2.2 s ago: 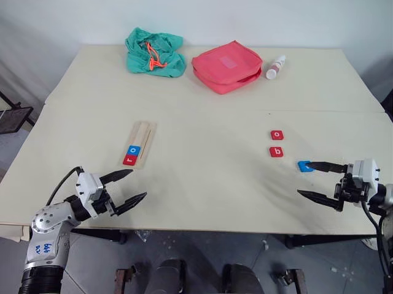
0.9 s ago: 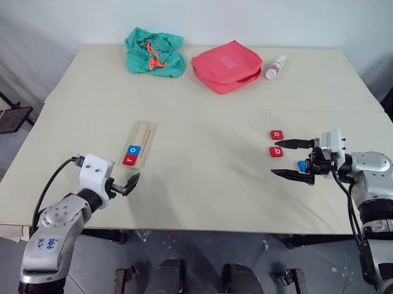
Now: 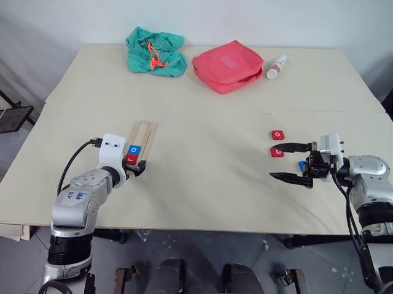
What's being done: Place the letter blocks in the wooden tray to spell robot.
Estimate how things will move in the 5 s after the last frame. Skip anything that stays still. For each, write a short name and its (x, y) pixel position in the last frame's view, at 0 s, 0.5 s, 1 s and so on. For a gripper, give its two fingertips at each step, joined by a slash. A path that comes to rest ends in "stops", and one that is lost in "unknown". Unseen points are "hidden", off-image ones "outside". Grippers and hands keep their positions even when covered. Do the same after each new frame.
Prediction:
wooden tray: (138, 145) (140, 144) (160, 142) (198, 150) (223, 172) (232, 179) (233, 181) stops
red letter r block: (130, 159) (132, 159) (145, 156) (174, 160) (196, 173) (206, 178) stops
blue letter o block: (134, 150) (135, 149) (152, 147) (186, 155) (209, 171) (218, 177) (220, 178) stops
left gripper: (125, 158)/(145, 161) (126, 156)/(146, 161) (142, 151)/(158, 162) (175, 151)/(183, 172) (199, 164)/(202, 187) (209, 169)/(210, 191) (210, 169)/(210, 193) (208, 165)/(208, 193) (196, 165)/(196, 194) (183, 164)/(184, 194) (176, 164)/(177, 194)
right gripper: (273, 146)/(269, 173) (275, 146)/(272, 170) (279, 147)/(275, 172) (289, 156)/(286, 183) (303, 172)/(299, 200) (309, 173)/(304, 201) (317, 169)/(310, 194) (313, 168)/(306, 194) (305, 163)/(291, 182) (297, 158)/(276, 170) (291, 154)/(266, 162)

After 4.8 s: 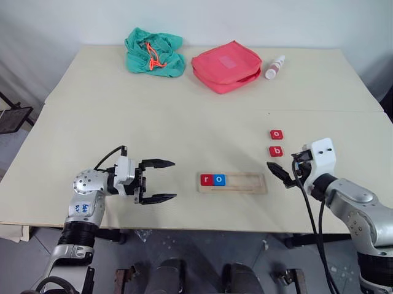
red letter b block: (276, 151) (276, 151) (275, 151) (273, 150) (272, 153) (285, 170) (297, 183) stops
left gripper: (176, 164)/(177, 195) (176, 163)/(178, 194) (176, 162)/(178, 193) (176, 162)/(179, 193) (174, 161)/(178, 193) (174, 162)/(177, 194) (173, 162)/(176, 194) (170, 167)/(171, 199) (166, 171)/(167, 204) (163, 175)/(165, 209) (165, 175)/(166, 209)
right gripper: (292, 155)/(266, 162) (290, 153)/(265, 162) (287, 148)/(263, 155) (281, 144)/(262, 150) (278, 151)/(266, 155) (292, 169)/(278, 172) (305, 184)/(289, 185) (300, 180)/(288, 189) (296, 175)/(287, 193) (291, 172)/(288, 198) (291, 178)/(293, 194)

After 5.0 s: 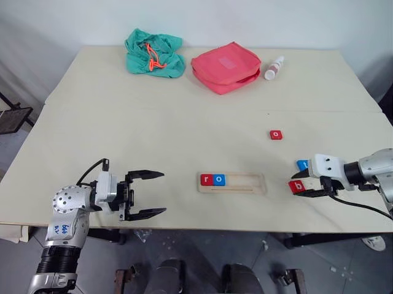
red letter b block: (297, 186) (278, 180) (241, 175) (233, 177) (229, 177) stops
left gripper: (165, 175)/(166, 209) (164, 174)/(166, 208) (163, 170)/(164, 203) (163, 169)/(165, 203) (163, 169)/(165, 202) (164, 168)/(166, 201) (169, 165)/(171, 197) (169, 163)/(171, 195) stops
right gripper: (291, 178)/(293, 194) (276, 174)/(276, 187) (238, 168)/(238, 183) (230, 170)/(230, 183) (226, 170)/(226, 183) (228, 164)/(228, 191) (272, 138)/(254, 154) (284, 137)/(262, 147) (287, 136)/(264, 146) stops

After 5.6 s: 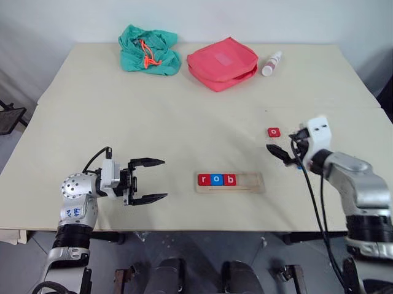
red letter o block: (274, 132) (273, 132) (278, 134) (278, 134) (276, 133) (271, 131) (267, 130) (270, 131) (281, 150) (292, 168) (302, 183)
right gripper: (289, 135)/(266, 145) (318, 157)/(296, 168) (325, 165)/(302, 176) (327, 161)/(303, 172) (308, 138)/(284, 146) (283, 127)/(263, 134) (274, 125)/(257, 131) (274, 128)/(260, 130) (287, 147)/(272, 148) (299, 165)/(284, 166) (309, 179)/(292, 180)

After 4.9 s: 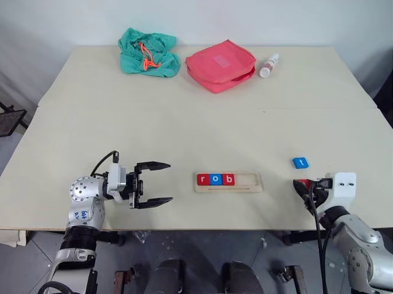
red letter o block: (302, 183) (302, 183) (301, 183) (302, 183) (302, 183) (300, 184) (279, 164) (244, 173) (240, 177) (242, 180) (244, 181)
left gripper: (171, 166)/(173, 198) (171, 168)/(174, 200) (173, 169)/(176, 202) (170, 173)/(175, 206) (167, 177)/(172, 210) (166, 176)/(171, 209) (166, 168)/(170, 201) (167, 167)/(170, 198) (168, 169)/(171, 201) (168, 168)/(171, 201) (170, 166)/(173, 199)
right gripper: (308, 180)/(294, 180) (314, 177)/(286, 178) (321, 173)/(302, 192) (310, 172)/(303, 195) (298, 173)/(300, 199) (295, 178)/(297, 191) (276, 157)/(274, 170) (242, 166)/(240, 179) (237, 169)/(237, 185) (238, 166)/(238, 192) (256, 170)/(251, 194)

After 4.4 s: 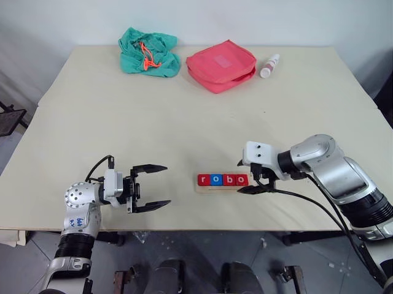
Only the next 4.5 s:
blue letter t block: hidden hidden (303, 165) (305, 165) (305, 165) (308, 165) (292, 179) (287, 182) stops
left gripper: (168, 168)/(171, 201) (169, 167)/(172, 200) (173, 163)/(176, 195) (176, 163)/(178, 195) (175, 165)/(177, 197) (174, 166)/(176, 198) (174, 165)/(176, 197) (170, 167)/(172, 199) (165, 171)/(167, 203) (161, 176)/(163, 208)
right gripper: (237, 165)/(237, 191) (243, 170)/(242, 197) (310, 167)/(290, 182) (325, 166)/(300, 173) (317, 162)/(296, 166) (317, 163)/(299, 165) (301, 177)/(284, 178) (295, 176)/(282, 185) (291, 172)/(284, 191) (287, 170)/(286, 195)

